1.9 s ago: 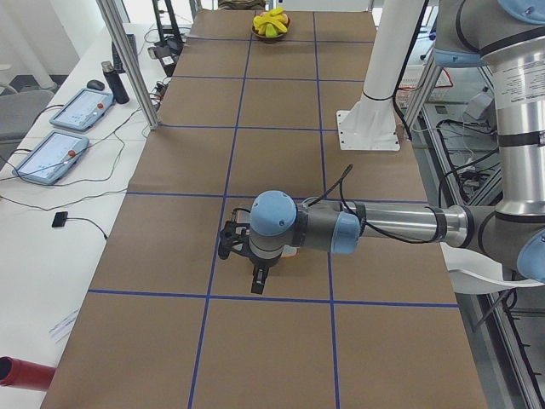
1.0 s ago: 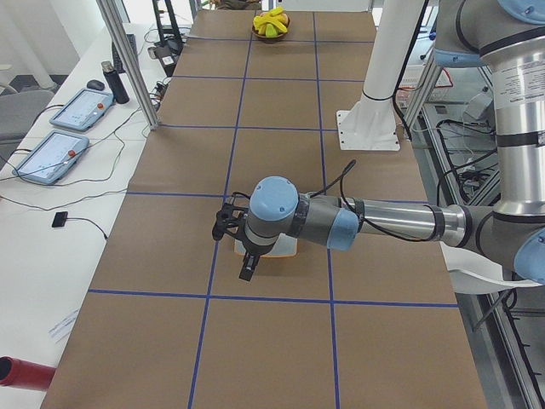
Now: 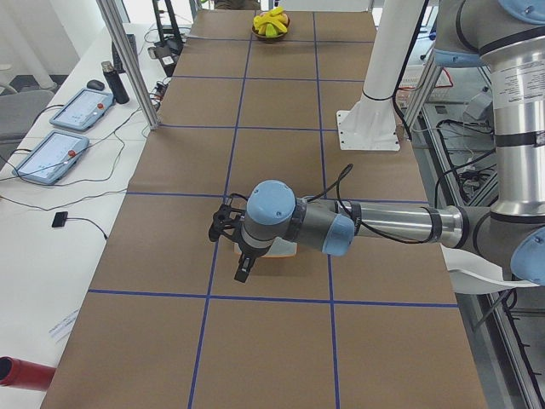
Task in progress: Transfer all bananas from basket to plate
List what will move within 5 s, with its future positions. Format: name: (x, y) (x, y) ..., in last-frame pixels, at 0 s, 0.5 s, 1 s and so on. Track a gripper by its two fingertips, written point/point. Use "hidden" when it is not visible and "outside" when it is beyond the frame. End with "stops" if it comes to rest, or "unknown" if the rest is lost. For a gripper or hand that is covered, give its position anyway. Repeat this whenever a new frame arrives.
yellow banana: (270, 20) (270, 20) (270, 20) (270, 20) (270, 19) (269, 18) (267, 15) (263, 8) (256, 3) (243, 6) (234, 15)
robot's left gripper: (241, 274)/(253, 245) (241, 274)/(253, 244) (244, 275)/(256, 246) (248, 278)/(260, 249) (249, 279)/(261, 250) (248, 279)/(261, 249) (248, 279)/(261, 250) (248, 279)/(261, 250) (242, 271)/(256, 243) (229, 248)/(246, 222) (223, 215)/(239, 189)
robot's right gripper: (277, 6)/outside (277, 16)/(277, 8) (279, 22)/(281, 14) (279, 27)/(281, 19) (280, 30)/(282, 22) (280, 31)/(281, 25) (279, 30)/(280, 26) (276, 20)/(277, 16) (265, 9)/(266, 5) (249, 9)/(248, 6) (242, 30)/(239, 27)

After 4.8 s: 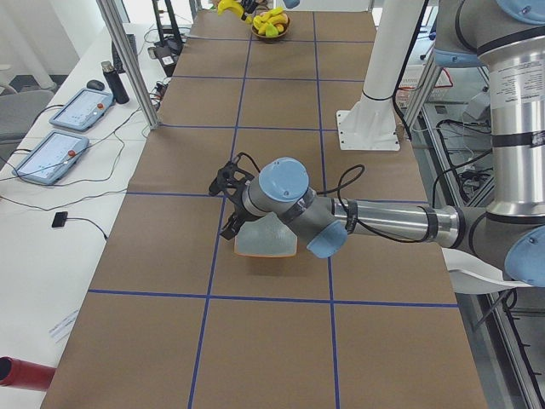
yellow banana: (233, 9) (236, 28) (238, 47) hidden hidden hidden (200, 67) (204, 70) (211, 75) (217, 78) (218, 78)
robot's left gripper: (226, 229)/(243, 203) (217, 188)/(228, 159) (207, 152)/(213, 124) (210, 125)/(209, 98) (223, 104)/(216, 82) (216, 101)/(208, 79) (215, 93)/(206, 72) (214, 89)/(204, 69) stops
robot's right gripper: (243, 21)/(240, 18) (243, 51)/(240, 47) (248, 62)/(245, 57) (250, 65)/(247, 59) (245, 70)/(243, 63) (232, 74)/(230, 67) (215, 79)/(214, 71) (218, 85)/(217, 77) (225, 88)/(224, 80) (229, 90)/(227, 82) (231, 89)/(229, 81)

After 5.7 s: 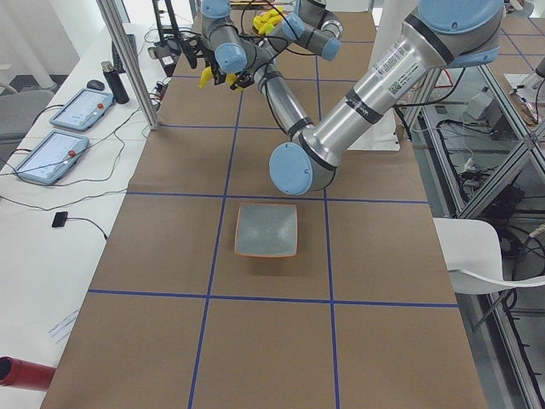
yellow banana: (220, 77) (221, 77) (221, 78) (222, 78) (235, 98) (249, 118) (258, 144) (263, 177) (267, 210) (265, 216) (264, 222)
robot's left gripper: (217, 85)/(209, 68) (217, 82)/(211, 72) (217, 82)/(211, 72) (217, 83)/(212, 74) (224, 90)/(219, 80) (238, 108)/(234, 97) (253, 148)/(252, 137) (260, 186)/(260, 175) (257, 209)/(257, 199) (259, 210)/(259, 201) (253, 208)/(254, 199)
robot's right gripper: (231, 88)/(229, 80) (232, 86)/(230, 78) (234, 85)/(232, 76) (245, 80)/(240, 66) (234, 62)/(230, 51) (228, 41)/(222, 30) (230, 21)/(222, 11) (237, 7)/outside outside stops

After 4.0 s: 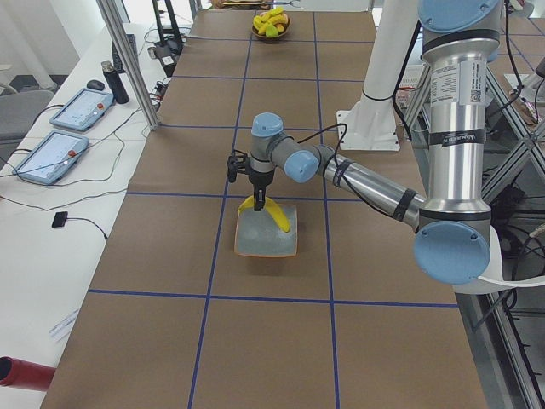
yellow banana: (267, 210) (265, 216) (263, 222) (262, 228) stops
robot's left gripper: (257, 209)/(257, 199) (259, 210)/(259, 201) (253, 208)/(254, 199) (253, 212)/(255, 200) (250, 197)/(255, 179) (247, 184)/(252, 165) stops
robot's right gripper: outside outside outside outside (244, 1)/outside (259, 7)/outside (272, 8)/(264, 1) (279, 9)/(270, 2) (283, 9)/(273, 2) (283, 11)/(275, 5) (284, 13)/(276, 7)

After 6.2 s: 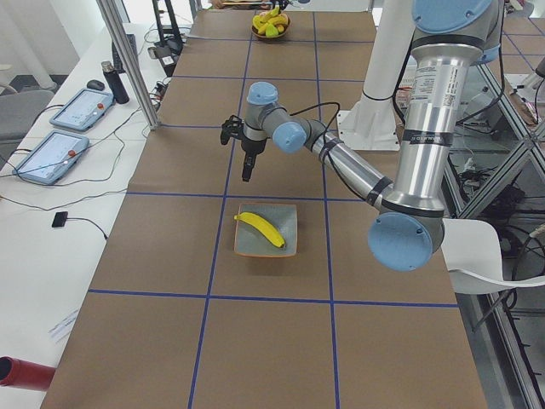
yellow banana: (271, 12) (270, 10) (269, 8) hidden hidden hidden (242, 20) (238, 49) hidden hidden hidden
robot's left gripper: (246, 181)/(251, 163) (246, 181)/(251, 163) (246, 181)/(251, 163) (247, 181)/(251, 163) (247, 181)/(252, 163) (247, 180)/(252, 162) (245, 177)/(250, 159) (237, 149)/(240, 130) (235, 114)/(238, 93) (233, 97)/(240, 75) (238, 86)/(248, 65)
robot's right gripper: (280, 14)/(275, 11) (277, 11)/(272, 7) (276, 4)/outside outside outside outside (238, 28)/(235, 24) (235, 52)/(234, 49) (237, 60)/(238, 58) (235, 61)/(239, 61) (231, 62)/(238, 61)

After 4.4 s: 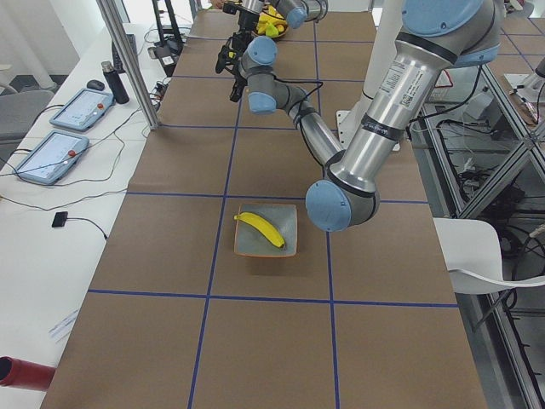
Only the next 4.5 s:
yellow banana: hidden hidden (242, 65) (243, 65) (246, 66) (248, 67) (250, 68) (251, 70) (253, 82) (255, 95)
robot's left gripper: (233, 98)/(240, 77) (237, 87)/(246, 67) (243, 82)/(255, 62) (249, 84)/(261, 66) (249, 83)/(261, 65) (249, 82)/(260, 66) (252, 77)/(257, 69) (252, 76)/(258, 67) (252, 78)/(258, 70) (254, 100)/(259, 92)
robot's right gripper: (236, 61)/(240, 60) (231, 62)/(237, 62) (233, 63)/(240, 61) (234, 62)/(241, 61) (237, 64)/(245, 62) (240, 64)/(247, 62) (241, 64)/(248, 62) (241, 63)/(249, 61) (240, 51)/(252, 48) (236, 42)/(245, 38)

